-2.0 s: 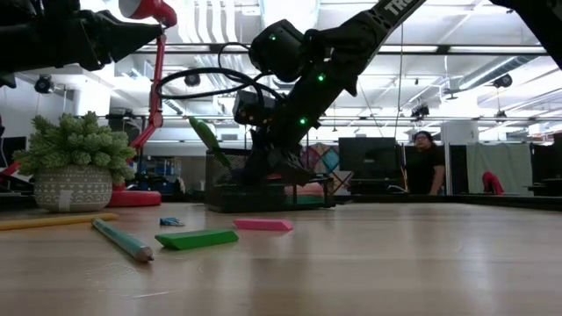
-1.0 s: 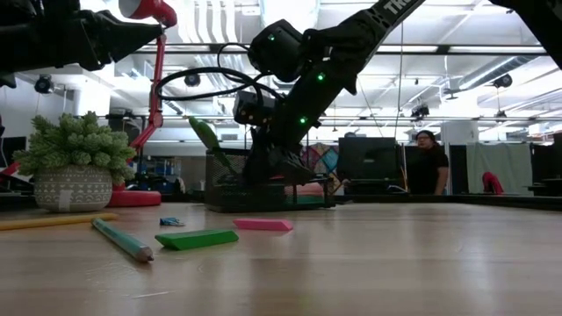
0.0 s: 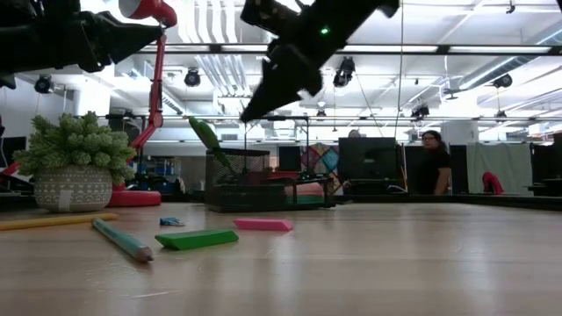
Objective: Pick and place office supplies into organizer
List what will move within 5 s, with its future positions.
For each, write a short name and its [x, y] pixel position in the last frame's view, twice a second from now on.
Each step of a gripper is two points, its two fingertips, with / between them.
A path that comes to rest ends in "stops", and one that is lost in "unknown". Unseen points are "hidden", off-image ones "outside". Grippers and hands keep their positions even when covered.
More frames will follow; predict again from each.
pink eraser: [263, 225] [263, 225] [263, 225] [263, 225] [263, 225] [263, 226] [255, 195] [246, 171] [255, 168] stops
robot's right gripper: [242, 117]/[243, 112] [268, 130]/[268, 135] [260, 190]/[262, 188] [257, 236]/[260, 227] [269, 233]/[269, 228] [271, 231]/[271, 228] [259, 195]/[258, 193] [247, 162]/[247, 160] [259, 167]/[259, 164] stops

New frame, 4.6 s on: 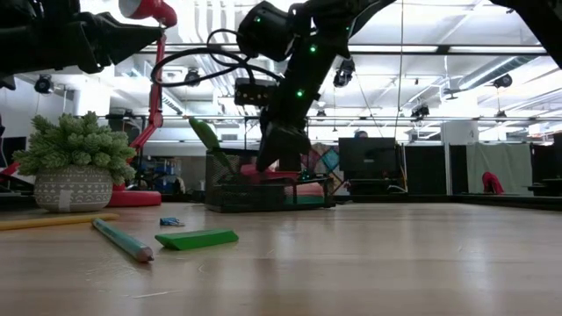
pink eraser: [256, 169] [255, 173] [255, 180] [258, 192] [260, 200] [261, 202] [261, 202] hidden hidden hidden [261, 202]
robot's right gripper: [259, 167]/[259, 164] [256, 167]/[256, 164] [255, 168]/[254, 162] [247, 159]/[248, 153] [229, 143]/[223, 143] [220, 145]/[199, 146] [221, 225]/[197, 216] [211, 233]/[182, 223] [213, 240]/[189, 230] [211, 237]/[193, 230] [209, 233]/[203, 231]

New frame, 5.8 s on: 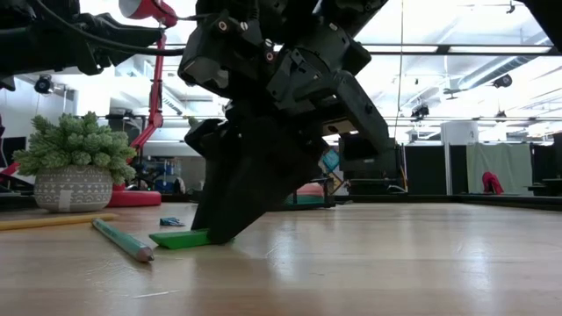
green eraser: [191, 239] [191, 239] [191, 239] [209, 228] [227, 209] [226, 180] [234, 180] [238, 172] [243, 171] [247, 178] [249, 186]
robot's right gripper: [214, 237]/[200, 233] [205, 230]/[186, 225] [190, 252]/[178, 248] [194, 245]/[187, 244] [217, 192]/[210, 193] [219, 172]/[215, 171] [231, 177]/[229, 176] [235, 162]/[233, 161] [243, 168]/[241, 167] [245, 172]/[243, 171] [246, 188]/[244, 187]

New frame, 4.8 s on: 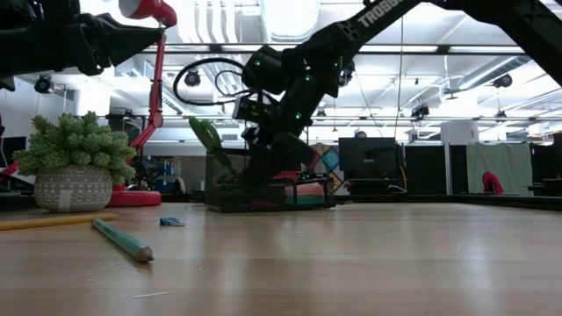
green eraser: [249, 185] [249, 187] [249, 190] [250, 196] stops
robot's left gripper: [162, 36]/[161, 38] [162, 37]/[161, 39] [162, 37]/[161, 39] [162, 37]/[161, 39] [162, 37]/[161, 39] [162, 38]/[161, 40] [162, 38]/[161, 40] [162, 38]/[161, 40] [156, 16]/[156, 18] [185, 49]/[183, 52] [207, 92]/[198, 93]
robot's right gripper: [246, 188]/[244, 187] [246, 188]/[244, 187] [247, 188]/[244, 185] [245, 180]/[243, 177] [236, 146]/[236, 146] [274, 89]/[274, 90] [341, 76]/[341, 77] [393, 54]/[393, 55] [405, 34]/[405, 35] [407, 10]/[406, 10] [406, 11]/[406, 12]

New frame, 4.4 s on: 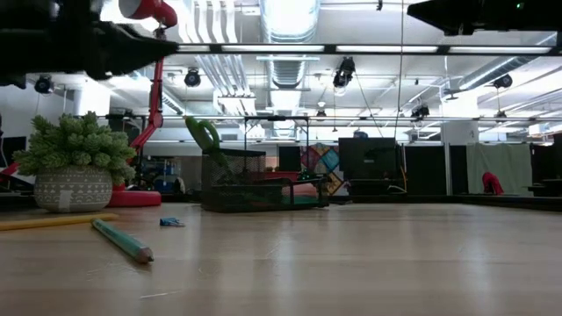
blue binder clip: [171, 222] [171, 222] [171, 222] [171, 222] [171, 222] [171, 222] [171, 222] [170, 222] [174, 214] [194, 196] [228, 179]
robot's left gripper: [176, 45]/[175, 46] [210, 83]/[202, 85] [191, 129]/[172, 130] [184, 186]/[157, 190] [189, 205]/[161, 212] [187, 214]/[159, 219] [175, 217]/[155, 219] [172, 212]/[166, 212] [177, 201]/[171, 201] [204, 177]/[199, 178] [236, 162]/[234, 164]

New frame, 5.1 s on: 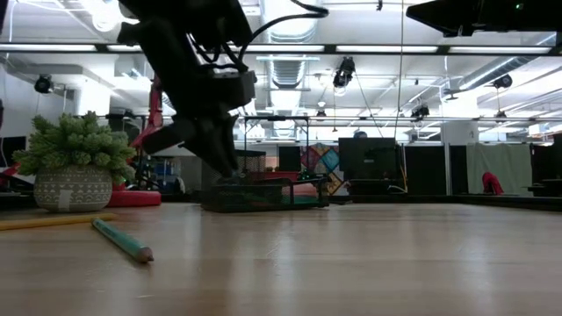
blue binder clip: [234, 176] [235, 176] [236, 177] [235, 183] [232, 198] [231, 204] stops
teal pencil: [123, 241] [123, 241] [123, 241] [123, 241] [123, 241] [123, 241] [123, 241] [123, 241] [123, 241] [145, 237] [153, 236]
robot's left gripper: [236, 163]/[234, 165] [236, 166]/[234, 168] [237, 165]/[233, 170] [238, 164]/[234, 169] [245, 152]/[241, 157] [187, 172]/[177, 173] [135, 171]/[118, 170] [119, 196]/[100, 197] [111, 215]/[91, 217] [98, 246]/[89, 247] [101, 229]/[100, 229]

